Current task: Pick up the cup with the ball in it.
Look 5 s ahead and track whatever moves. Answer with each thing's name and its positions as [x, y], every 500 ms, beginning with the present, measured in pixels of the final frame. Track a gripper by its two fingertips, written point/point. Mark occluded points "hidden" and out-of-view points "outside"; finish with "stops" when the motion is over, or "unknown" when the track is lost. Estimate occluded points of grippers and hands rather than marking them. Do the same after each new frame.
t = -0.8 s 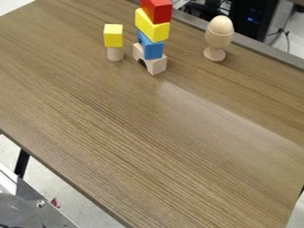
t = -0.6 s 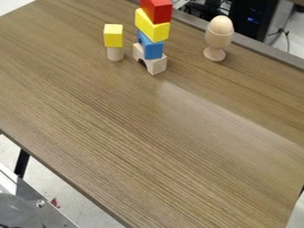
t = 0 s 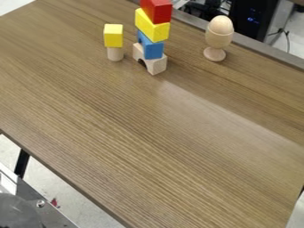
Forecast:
wooden egg cup with ball: [218, 38] [218, 38] [218, 38] [218, 38] [218, 38] [219, 38] [219, 38] [220, 39] [218, 22] [219, 3] hidden
black robot gripper: outside outside outside outside outside outside outside [206, 34]/[233, 44] [205, 15]/[234, 24] outside outside

